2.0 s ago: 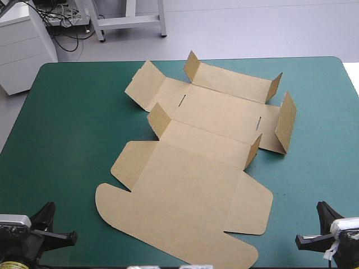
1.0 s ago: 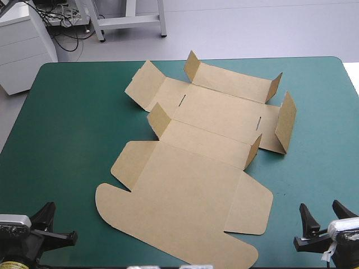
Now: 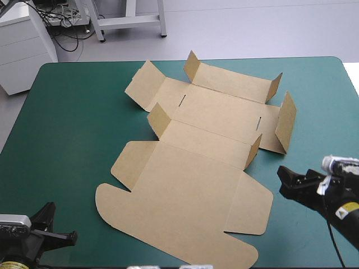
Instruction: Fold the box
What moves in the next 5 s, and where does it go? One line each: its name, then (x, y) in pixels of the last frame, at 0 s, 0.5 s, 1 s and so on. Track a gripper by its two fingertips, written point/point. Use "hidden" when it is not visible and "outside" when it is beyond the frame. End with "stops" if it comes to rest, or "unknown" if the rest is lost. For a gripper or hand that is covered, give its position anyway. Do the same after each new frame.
brown cardboard box: (203, 159) (203, 159) (203, 159) (199, 158) (194, 158) (188, 168) (183, 179) (182, 183) (183, 183) stops
right gripper: (281, 167)/(310, 170) (259, 141)/(274, 134) (246, 144)/(264, 143) (245, 146)/(258, 147) (247, 144)/(250, 144) (231, 137)/(233, 136) (214, 130)/(217, 128) (204, 124)/(208, 118) (198, 118)/(205, 108) (191, 112)/(203, 98) (256, 113)/(273, 104)

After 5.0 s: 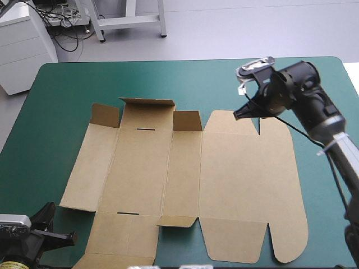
brown cardboard box: (185, 183) (185, 183) (185, 183) (185, 183) (185, 183) (185, 183) (185, 183) (186, 183) (191, 182) (192, 180) (188, 175)
left gripper: (49, 203)/(53, 203) (47, 203)/(53, 202) (31, 199)/(52, 198) (15, 195)/(52, 194) (26, 168)/(49, 164) (38, 161)/(45, 149) (70, 167)/(66, 158) (81, 168)/(77, 165) (99, 176)/(91, 173) (106, 177)/(99, 175) (100, 171)/(96, 170)
right gripper: (254, 110)/(271, 101) (291, 161)/(311, 152) (299, 178)/(323, 173) (307, 195)/(333, 192) (308, 198)/(334, 195) (307, 199)/(333, 196) (307, 201)/(333, 197) (307, 204)/(333, 200) stops

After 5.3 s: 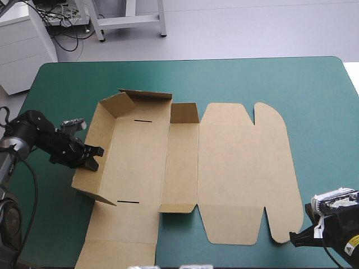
brown cardboard box: (186, 173) (184, 174) (183, 176) (186, 177) (193, 177) (203, 180) stops
left gripper: (97, 168)/(94, 168) (115, 148)/(110, 142) (133, 129)/(127, 117) (154, 113)/(144, 95) (166, 112)/(160, 92) (178, 121)/(175, 100) (179, 125)/(176, 105) (179, 129)/(177, 109) (179, 133)/(178, 114) stops
right gripper: (307, 205)/(333, 201) (307, 204)/(333, 200) (307, 203)/(333, 199) (307, 202)/(333, 198) (308, 197)/(334, 194) (306, 194)/(330, 191) (300, 189)/(317, 182) (293, 185)/(304, 173) (287, 180)/(290, 164) (281, 121)/(283, 103) (281, 90)/(284, 73)

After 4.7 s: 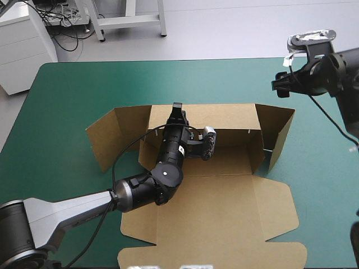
brown cardboard box: (202, 182) (202, 182) (201, 183) (200, 183) (200, 183) (200, 183) (199, 186) (199, 187) (202, 185) (206, 182) (210, 175)
left gripper: (179, 133)/(178, 114) (179, 133)/(178, 114) (179, 133)/(178, 114) (179, 133)/(178, 114) (179, 133)/(178, 114) (179, 133)/(178, 114) (178, 134)/(176, 114) (178, 134)/(176, 115) (183, 135)/(182, 116) (190, 139)/(192, 118) (200, 146)/(204, 124)
right gripper: (279, 94)/(279, 76) (280, 94)/(285, 78) (271, 125)/(277, 110) (261, 148)/(271, 135) (250, 154)/(267, 146) (238, 150)/(261, 146) (241, 140)/(257, 139) (248, 135)/(256, 136) (251, 131)/(258, 132) (253, 127)/(259, 127) (252, 118)/(257, 118)

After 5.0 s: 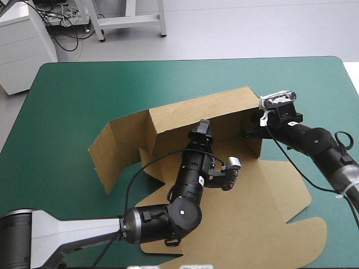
brown cardboard box: (210, 175) (207, 170) (208, 171) (209, 171) (209, 172) (206, 171) (202, 168) (201, 172) (203, 179) (204, 186) (203, 186)
left gripper: (201, 146)/(205, 124) (192, 149)/(196, 121) (173, 146)/(176, 105) (123, 112)/(124, 90) (79, 99)/(74, 97) (70, 104)/(64, 109) (70, 113)/(66, 121) (71, 116)/(67, 125) stops
right gripper: (251, 118)/(257, 117) (245, 108)/(251, 107) (246, 109)/(251, 108) (246, 110)/(251, 109) (246, 109)/(251, 109) (249, 107)/(254, 106) (252, 104)/(258, 103) (252, 108)/(257, 106) (249, 116)/(254, 114) (246, 124)/(251, 122) (239, 116)/(257, 112)

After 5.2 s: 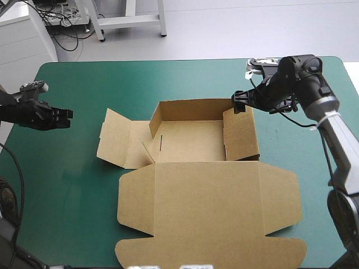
brown cardboard box: (202, 186) (202, 186) (202, 186) (202, 186) (201, 182) (200, 172) (200, 159) (198, 158) (188, 151) (193, 151) (204, 153)
left gripper: (72, 114)/(70, 123) (73, 112)/(72, 122) (74, 110)/(74, 121) (74, 110)/(74, 121) (75, 111)/(75, 122) (74, 112)/(74, 123) (74, 113)/(73, 123) (77, 112)/(76, 122) (98, 107)/(97, 115) (117, 103)/(116, 110) (132, 101)/(132, 106)
right gripper: (236, 112)/(260, 106) (244, 120)/(269, 115) (240, 135)/(262, 131) (245, 139)/(257, 137) (250, 135)/(254, 133) (257, 124)/(262, 123) (270, 113)/(275, 112) (269, 113)/(274, 111) (260, 106)/(265, 105) stops

